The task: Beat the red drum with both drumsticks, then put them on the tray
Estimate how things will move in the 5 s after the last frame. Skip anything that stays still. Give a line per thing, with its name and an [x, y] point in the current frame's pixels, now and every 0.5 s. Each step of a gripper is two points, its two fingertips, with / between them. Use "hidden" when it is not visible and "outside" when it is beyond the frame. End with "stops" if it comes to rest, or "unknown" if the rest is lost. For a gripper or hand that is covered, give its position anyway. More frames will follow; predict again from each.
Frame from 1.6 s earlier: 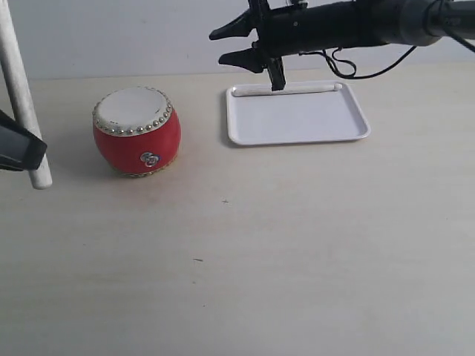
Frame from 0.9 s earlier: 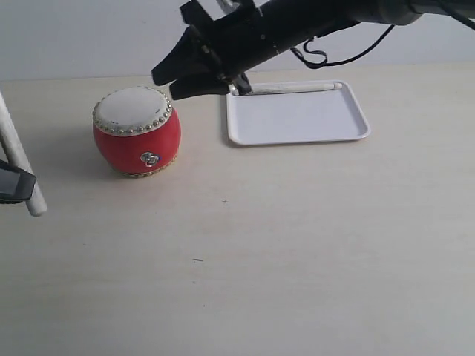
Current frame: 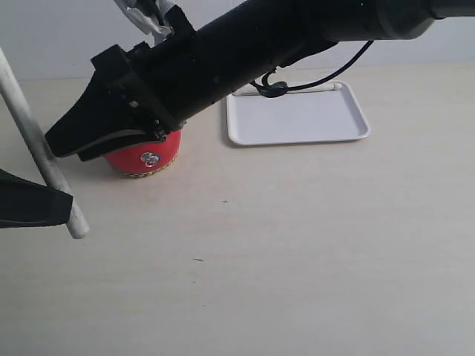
white wooden drumstick: [30, 132] [27, 142] [24, 152] [22, 162] [22, 159] [23, 156] [25, 151] [29, 136] [33, 122] [182, 84] [295, 75]
robot's left gripper: [72, 210]/[76, 209] [76, 202]/[80, 200] [75, 222]/[80, 221] [67, 217]/[72, 217] [71, 214]/[75, 212] [71, 214]/[75, 212] [72, 211]/[76, 208] [73, 210]/[77, 206] [67, 214]/[84, 200] [47, 251]/[76, 238] [47, 256]/[78, 228]
robot's right gripper: [44, 150]/[73, 156] outside/[34, 137] outside/[26, 166] outside/[16, 159] outside/[22, 163] outside/[12, 159] outside/[13, 162] outside/[10, 169] outside/[8, 164] [220, 9]/[225, 22] [271, 84]/[271, 95]

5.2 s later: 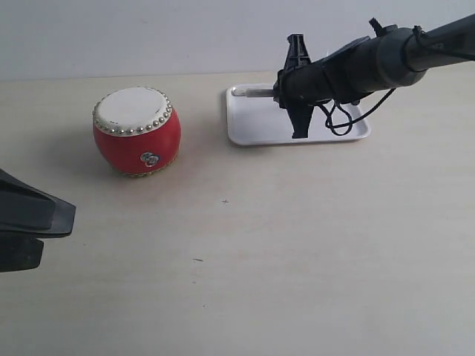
white wooden drumstick: [297, 93] [285, 99] [289, 97] [297, 96] [292, 101] stops
robot's left gripper: [47, 256]/[78, 226] [47, 257]/[78, 226] [47, 257]/[78, 226] [47, 257]/[78, 226] [47, 257]/[79, 226] [47, 256]/[78, 227] [61, 243]/[62, 242] [54, 223]/[54, 223] [44, 203]/[44, 203] [44, 202]/[44, 202] outside
robot's right gripper: [276, 89]/[277, 99] [256, 99]/[258, 108] [263, 98]/[265, 107] [276, 93]/[277, 102] [276, 87]/[281, 107] [265, 69]/[273, 91] [277, 44]/[289, 55] [340, 47]/[342, 48] [414, 46]/[417, 47] [466, 4]/[469, 5] [470, 2]/[473, 3]

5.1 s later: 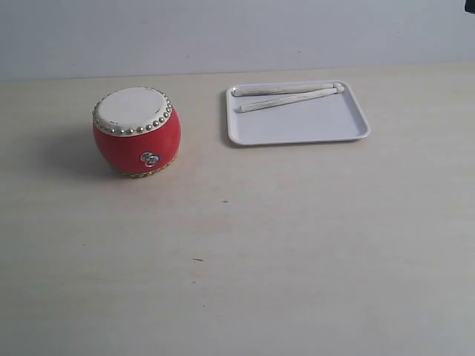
robot's right gripper: [470, 2]/[473, 3] [470, 2]/[473, 3] [470, 2]/[473, 3] [469, 2]/[472, 3] [469, 2]/[472, 3] [469, 2]/[472, 3] [471, 3]/[474, 3] outside outside outside outside

